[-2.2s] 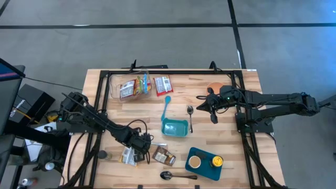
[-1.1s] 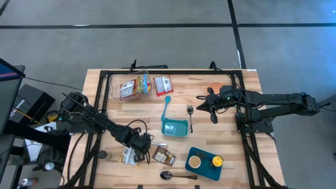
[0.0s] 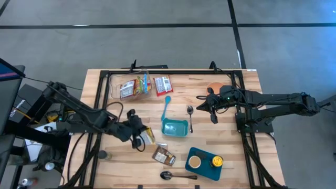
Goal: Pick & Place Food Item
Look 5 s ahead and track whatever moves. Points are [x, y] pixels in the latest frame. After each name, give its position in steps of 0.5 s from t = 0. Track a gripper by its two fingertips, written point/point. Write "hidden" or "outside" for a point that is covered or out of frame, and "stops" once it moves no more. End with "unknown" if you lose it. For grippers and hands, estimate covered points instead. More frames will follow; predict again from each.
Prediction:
yellow and white snack packet: [146, 136] [144, 117] [142, 100] [139, 86] [136, 85] [133, 85] [130, 85] hidden hidden hidden hidden
robot's left gripper: [149, 128]/[149, 128] [147, 110]/[147, 110] [143, 90]/[143, 90] [134, 75]/[134, 75] [128, 70]/[128, 70] [130, 76]/[130, 76] [128, 72]/[128, 72] [129, 71]/[129, 71] [123, 66]/[123, 66] [122, 60]/[122, 60] [125, 62]/[125, 62]

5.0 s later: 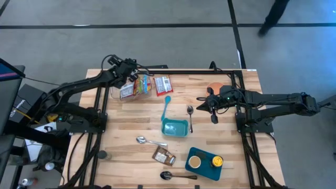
robot's left gripper: [125, 62]/[125, 62] [128, 64]/[128, 64] [131, 69]/[131, 69] [135, 72]/[135, 72] [131, 70]/[133, 71] [131, 68]/[136, 72] [133, 67]/[136, 69] [132, 69]/[132, 69] [133, 67]/[133, 67] [132, 67]/[136, 68] [125, 69]/[127, 70]

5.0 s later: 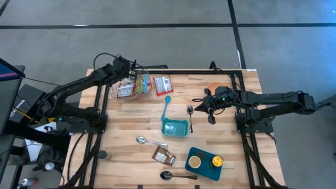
robot's left gripper: [125, 69]/[127, 70] [131, 73]/[131, 73] [136, 75]/[136, 75] [136, 72]/[137, 72] [135, 70]/[137, 71] [141, 73]/[145, 75] [154, 96]/[156, 99] [157, 108]/[159, 111] [157, 106]/[158, 110] [166, 102]/[168, 105] [171, 97]/[173, 99]
robot's right gripper: [194, 110]/[194, 110] [194, 110]/[194, 110] [195, 110]/[195, 110] [195, 110]/[195, 110] [195, 110]/[195, 110] [195, 110]/[195, 110] [195, 110]/[195, 110] [196, 111]/[196, 111] [197, 104]/[197, 104] [198, 101]/[198, 101] [201, 96]/[201, 96]

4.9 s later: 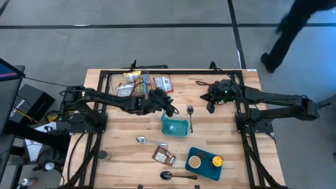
robot's left gripper: [171, 98]/[173, 100] [170, 101]/[170, 101] [166, 99]/[166, 99] [166, 102]/[166, 102] [168, 101]/[169, 101] [165, 104]/[165, 104] [166, 103]/[166, 103] [165, 101]/[168, 103] [164, 103]/[167, 104] stops
robot's right gripper: [200, 97]/[200, 97] [203, 93]/[203, 93] [205, 91]/[205, 91] stops

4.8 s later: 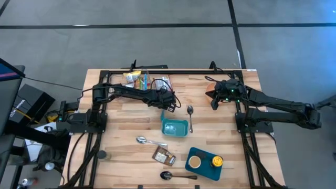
blue plastic spoon: [165, 108] [163, 106] [163, 106] [163, 106] [163, 106] [165, 105] [168, 101] [177, 103] [179, 113] [177, 118] [176, 122]
robot's left gripper: [163, 104]/[165, 105] [164, 104]/[165, 104] [163, 103]/[164, 104] [163, 103]/[164, 103] [164, 103]/[164, 103] [165, 102]/[166, 102] [169, 99]/[170, 99] [179, 100]/[179, 101] [183, 111]/[184, 112] [181, 117]/[182, 118] [181, 120]/[182, 121]

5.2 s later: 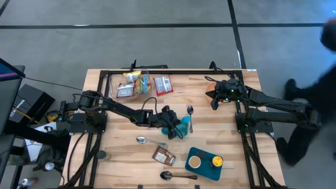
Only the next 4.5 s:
robot's left gripper: [181, 121]/[181, 122] [179, 124]/[179, 125] [178, 123]/[178, 125] [178, 122]/[179, 125] [180, 122]/[180, 124] [184, 120]/[185, 122] [187, 123]/[187, 123] [186, 130]/[186, 130] [178, 135]/[178, 135] [162, 137]/[162, 137]

